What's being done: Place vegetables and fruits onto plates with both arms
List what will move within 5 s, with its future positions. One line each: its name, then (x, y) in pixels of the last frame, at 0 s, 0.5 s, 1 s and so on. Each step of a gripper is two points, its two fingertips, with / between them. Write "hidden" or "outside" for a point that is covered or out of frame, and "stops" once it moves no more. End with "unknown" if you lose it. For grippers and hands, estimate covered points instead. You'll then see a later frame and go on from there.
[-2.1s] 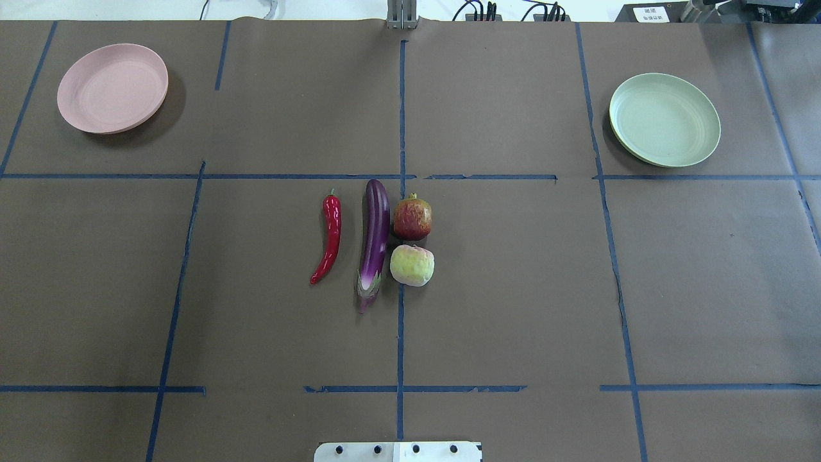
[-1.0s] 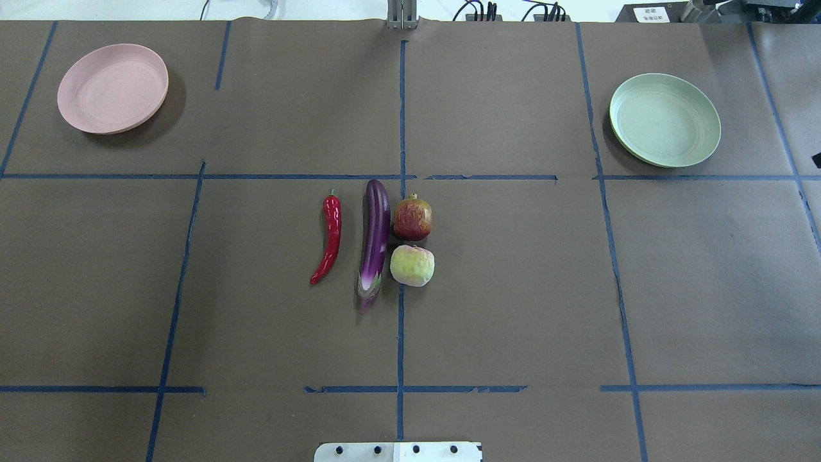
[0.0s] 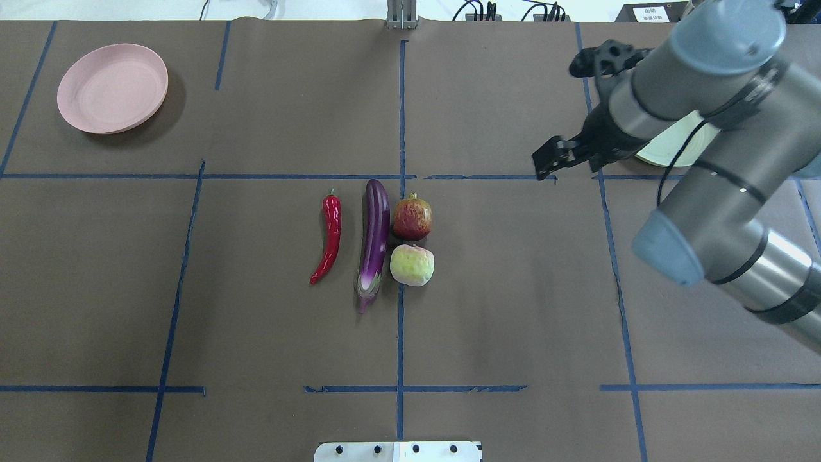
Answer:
pale green peach: (412, 266) (412, 266) (412, 266) (412, 266) hidden hidden (469, 222) (561, 166) (653, 111) (676, 121) (684, 128)
robot's right gripper: (517, 185)/(567, 179) (419, 244)/(471, 242) (381, 252)/(432, 250) (386, 255)/(434, 252) (393, 260)/(438, 256) (394, 258)/(434, 254) (432, 207)/(476, 198) (539, 138)/(578, 124) (629, 112)/(660, 96) (661, 124)/(688, 109) (668, 132)/(703, 117)

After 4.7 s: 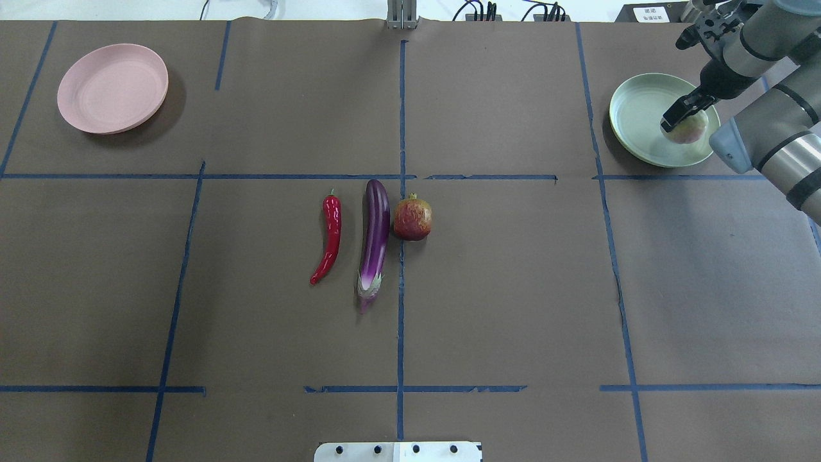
purple eggplant: (375, 243) (375, 243) (375, 243) (375, 243) (374, 242) (374, 236) (373, 231) (364, 219) (260, 131) (176, 99) (95, 69)
robot's left gripper: outside outside outside (80, 156)/(128, 169) (239, 229)/(290, 237) (327, 257)/(374, 259) (357, 269)/(398, 270) (359, 243)/(374, 242) (247, 152)/(262, 149) (143, 92)/(159, 90) (91, 95)/(106, 95)
robot's right gripper: (665, 129)/(695, 113) (674, 129)/(710, 115) (726, 114)/(765, 104) (810, 130)/outside outside outside stops

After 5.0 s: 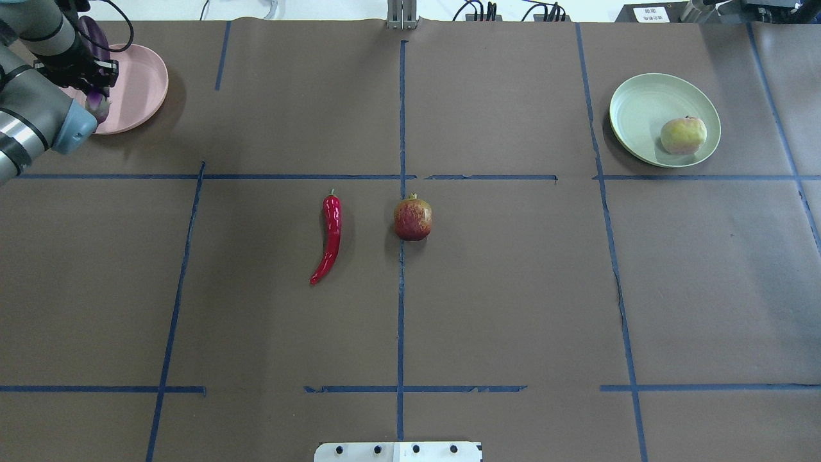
red pomegranate: (412, 218) (412, 218) (412, 218) (412, 218) (412, 218) (412, 218) (412, 218) (412, 218) (418, 207) (450, 164) (542, 131)
robot's left gripper: (92, 95)/(106, 95) (67, 85)/(103, 87) (45, 83)/(93, 83) (31, 91)/(83, 91) (32, 94)/(84, 94) (39, 100)/(91, 99) (43, 102)/(94, 101) (45, 105)/(96, 104) (48, 109)/(99, 107) (57, 116)/(108, 115) (68, 122)/(118, 121)
robot's right gripper: outside outside (765, 154)/(809, 147) (610, 152)/(654, 146) (470, 177)/(520, 174) (402, 214)/(453, 210) (386, 223)/(434, 218) (389, 225)/(435, 219) (394, 222)/(430, 216) (430, 166)/(467, 158) (558, 106)/(592, 91)

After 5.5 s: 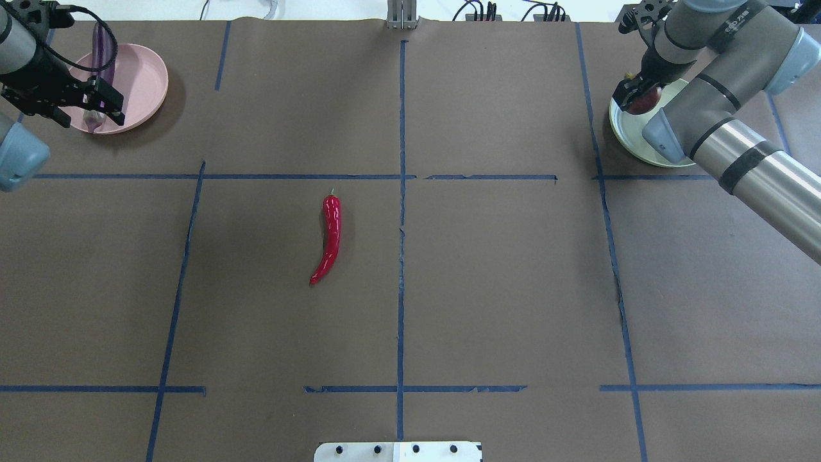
red chili pepper: (330, 237) (330, 237) (330, 237) (330, 237) (330, 237) (330, 237) (307, 207) (217, 141) (136, 95) (121, 87) (128, 93)
robot's left gripper: (71, 124)/(121, 122) (90, 131)/(139, 131) (180, 158)/(228, 158) (254, 188)/(302, 183) (294, 226)/(340, 224) (314, 233)/(350, 232) (318, 213)/(330, 213) (221, 130)/(233, 127) (120, 91)/(133, 90) (96, 79)/(130, 81) (35, 67)/(82, 73)
robot's right gripper: (620, 106)/(651, 91) (631, 103)/(670, 86) (689, 70)/(733, 57) (787, 102)/outside outside outside outside outside outside outside outside

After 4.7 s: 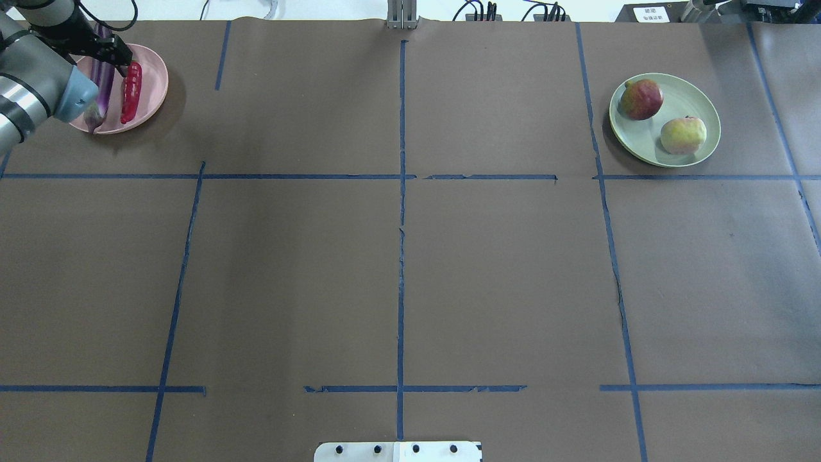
robot's left gripper: (78, 72)/(121, 76) outside/(46, 71) outside outside outside outside stops

